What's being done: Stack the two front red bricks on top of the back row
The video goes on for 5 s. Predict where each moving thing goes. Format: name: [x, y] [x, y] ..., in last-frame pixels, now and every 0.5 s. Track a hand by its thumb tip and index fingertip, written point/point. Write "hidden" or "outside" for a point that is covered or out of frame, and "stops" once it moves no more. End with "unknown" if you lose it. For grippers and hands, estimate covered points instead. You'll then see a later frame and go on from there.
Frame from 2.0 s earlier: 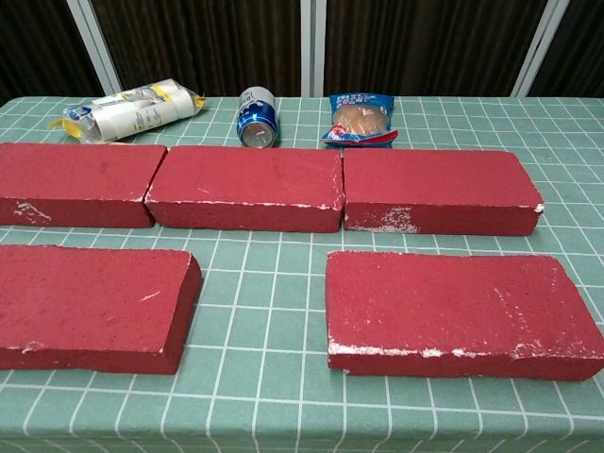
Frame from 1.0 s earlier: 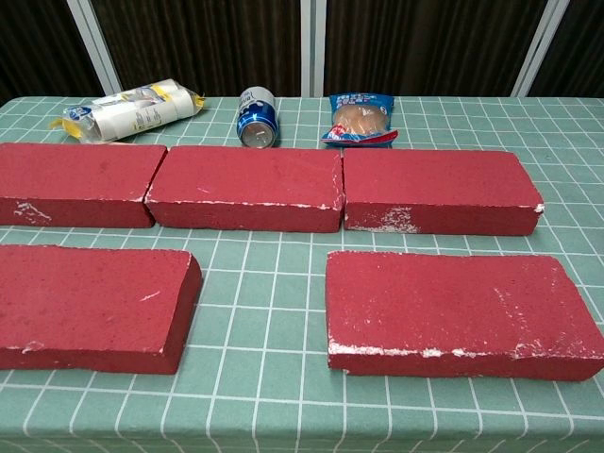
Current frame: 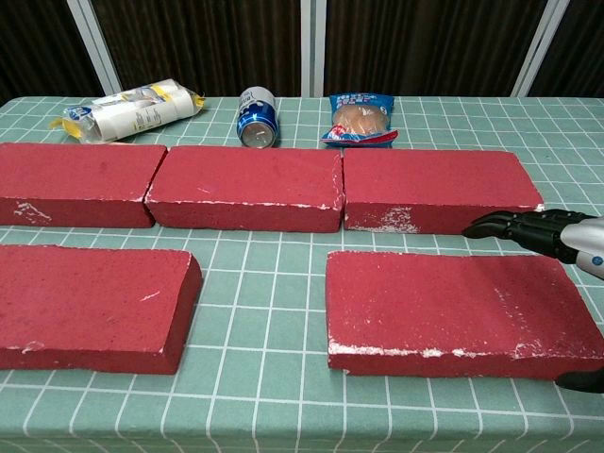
red brick with chipped white edge: [461, 314] [459, 313] [455, 306] [443, 264] [406, 149] [348, 139] [325, 147] [318, 159] [315, 162] [313, 159] [311, 156]
right robot hand: [557, 380]/[463, 232] [522, 370]/[440, 236] [499, 361]/[426, 233] [485, 321]/[418, 186] [448, 202]/[386, 72] [383, 176]/[332, 75] [357, 178]/[313, 89] [350, 190]/[310, 104] [346, 194]/[308, 107] [344, 190]/[308, 104] [341, 187]/[305, 100]

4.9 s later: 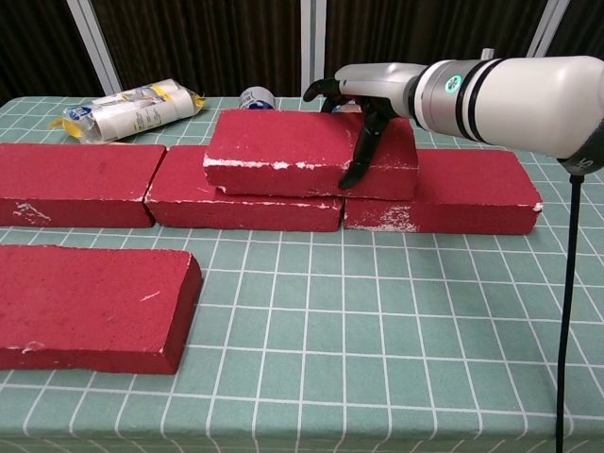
red brick with small scratch: [68, 308] [68, 308] [68, 308] [68, 308] [68, 308] [68, 308] [68, 308] [68, 308] [68, 303] [67, 297] [47, 240]
right robot hand: [342, 186]/[306, 99] [340, 189]/[302, 104] [338, 192]/[301, 106] [338, 194]/[299, 109] [336, 190]/[295, 103] [373, 131]/[331, 20] [524, 77]/[516, 1] outside outside outside outside
left robot hand: outside outside outside outside outside outside [0, 321]/[25, 201] [8, 353]/[86, 227] [38, 354]/[113, 232] [56, 350]/[127, 228] [22, 295]/[97, 167]

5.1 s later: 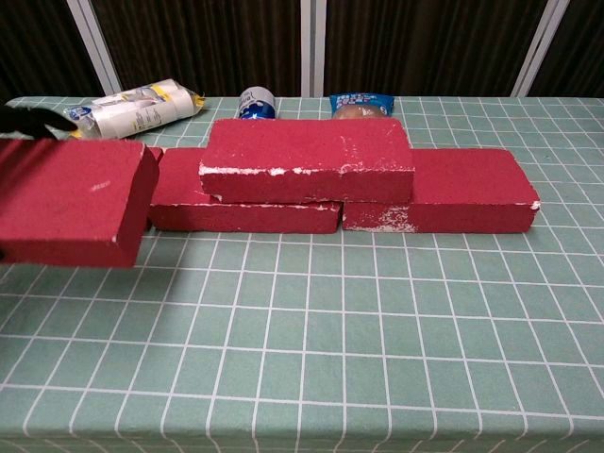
red brick with small scratch: [34, 200] [53, 153] [77, 148] [92, 157] [97, 160] [105, 158] [107, 159] stops
left robot hand: [2, 255]/[75, 127] [42, 192]/[106, 93] [78, 180]/[133, 96] [97, 186]/[148, 109] [108, 190]/[158, 112] [117, 187]/[164, 109] [120, 188]/[167, 111] [124, 190]/[170, 113] [126, 193]/[171, 115] [130, 189]/[176, 110] [127, 185]/[176, 104]

